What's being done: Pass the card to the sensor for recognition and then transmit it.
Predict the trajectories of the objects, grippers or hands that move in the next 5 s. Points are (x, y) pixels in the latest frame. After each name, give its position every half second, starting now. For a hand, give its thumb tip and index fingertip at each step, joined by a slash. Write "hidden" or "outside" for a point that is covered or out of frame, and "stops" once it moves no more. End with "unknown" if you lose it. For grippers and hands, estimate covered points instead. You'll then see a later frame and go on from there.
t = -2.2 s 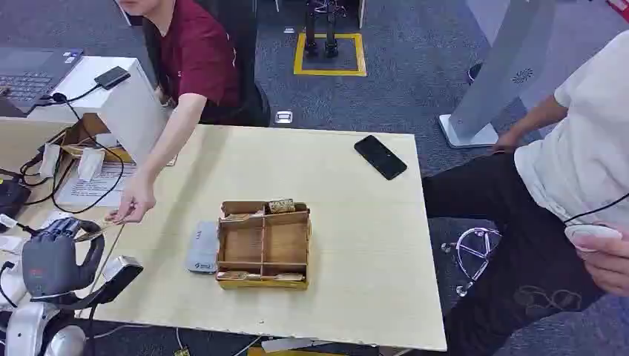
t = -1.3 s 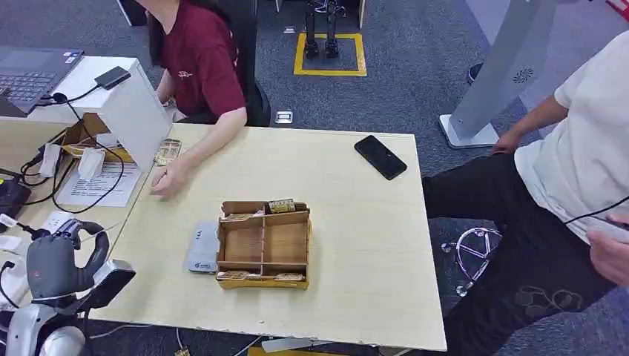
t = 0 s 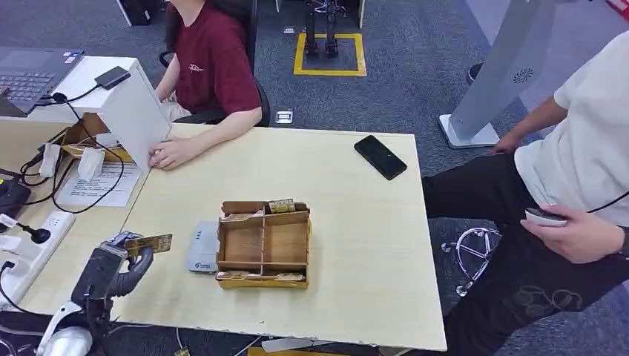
gold patterned card: (148, 245) (182, 264) (192, 248) (193, 234) (198, 241) (200, 240) (202, 240) (204, 240) (204, 239) (204, 239) (186, 223)
five-fingered robot hand: (146, 250)/(134, 237) (177, 266)/(167, 254) (189, 253)/(178, 239) (190, 239)/(178, 226) (195, 245)/(184, 232) (197, 245)/(187, 233) (199, 245)/(190, 233) (202, 245)/(193, 233) (202, 244)/(195, 233) (203, 245)/(194, 233) (189, 231)/(173, 221)
human hand (person in red shirt) on the left: (152, 150)/(149, 163) (146, 146)/(143, 158) (148, 149)/(146, 164) (148, 150)/(147, 165) (148, 151)/(147, 165) (149, 152)/(148, 166) (149, 153)/(148, 166) (150, 153)/(149, 167) (151, 153)/(149, 168) (159, 153)/(156, 167) (174, 150)/(173, 161)
human hand (wearing a watch) on the right: (543, 208)/(521, 223) (530, 190)/(506, 203) (515, 181)/(494, 196) (499, 188)/(482, 202) (492, 192)/(476, 206) (484, 195)/(470, 211) (477, 200)/(464, 215) (472, 203)/(460, 219) (478, 196)/(464, 211) (496, 182)/(477, 196) (508, 170)/(484, 183)

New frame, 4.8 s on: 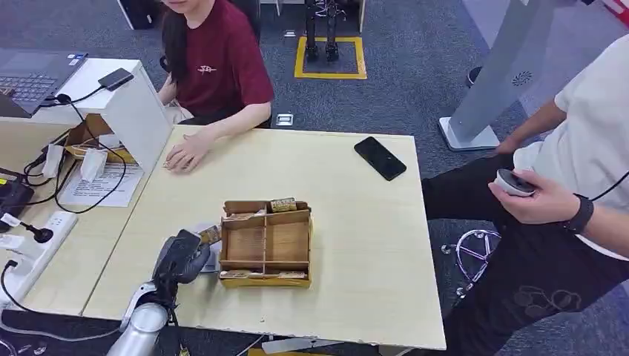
gold patterned card: (203, 238) (159, 202) (147, 183) (150, 179) (169, 164) (179, 155) (176, 154) (175, 154) hidden hidden hidden
five-fingered robot hand: (204, 246)/(192, 234) (167, 208)/(145, 203) (157, 191)/(138, 185) (159, 189)/(140, 184) (186, 228)/(158, 189) (208, 256)/(186, 204) (219, 258)/(217, 215) (225, 250)/(227, 204) (232, 250)/(235, 204) (236, 249)/(238, 202) (237, 247)/(238, 199)
human hand (person in red shirt) on the left: (170, 152)/(165, 165) (180, 147)/(184, 155) (159, 166)/(156, 177) (165, 164)/(160, 175) (173, 158)/(171, 170) (176, 156)/(175, 168) (173, 159)/(171, 170) (170, 156)/(166, 167) (161, 151)/(157, 163) stops
human hand (wearing a watch) on the right: (514, 172)/(489, 185) (499, 166)/(476, 180) (489, 170)/(469, 183) (525, 165)/(497, 177) (556, 152)/(542, 168) (559, 144)/(556, 163) (528, 145)/(528, 163) (509, 146)/(513, 163) (500, 146)/(504, 162) (493, 146)/(497, 163) (487, 147)/(492, 163)

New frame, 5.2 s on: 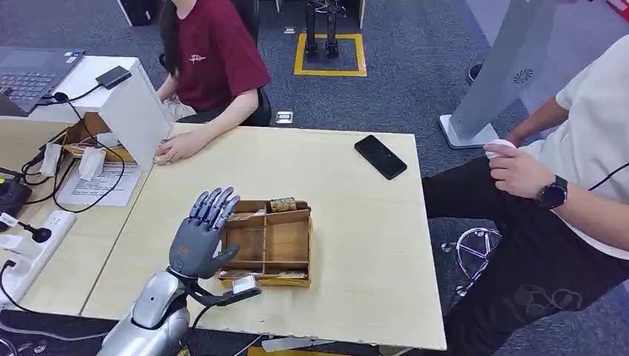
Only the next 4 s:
gold patterned card: (241, 217) (241, 217) (241, 217) (240, 219) (234, 220) (216, 200) (192, 166) (168, 153) (145, 146)
five-fingered robot hand: (238, 247)/(238, 198) (237, 243)/(236, 193) (238, 243)/(235, 192) (235, 235)/(234, 206) (231, 227)/(228, 214) (211, 203)/(205, 191) (182, 167)/(171, 154) (160, 155)/(150, 142) (140, 148)/(131, 137)
human hand (person in red shirt) on the left: (159, 148)/(155, 160) (160, 147)/(155, 160) (159, 147)/(155, 161) (158, 147)/(154, 161) (158, 148)/(154, 161) (170, 143)/(167, 156) (190, 135)/(188, 146) (180, 137)/(176, 147) (164, 141)/(157, 151)
human hand (wearing a watch) on the right: (485, 148)/(489, 163) (479, 148)/(485, 163) (478, 151)/(484, 165) (480, 156)/(485, 169) (491, 147)/(494, 159) (507, 136)/(509, 150) (523, 131)/(524, 149) (518, 142)/(519, 160) (507, 156)/(510, 173)

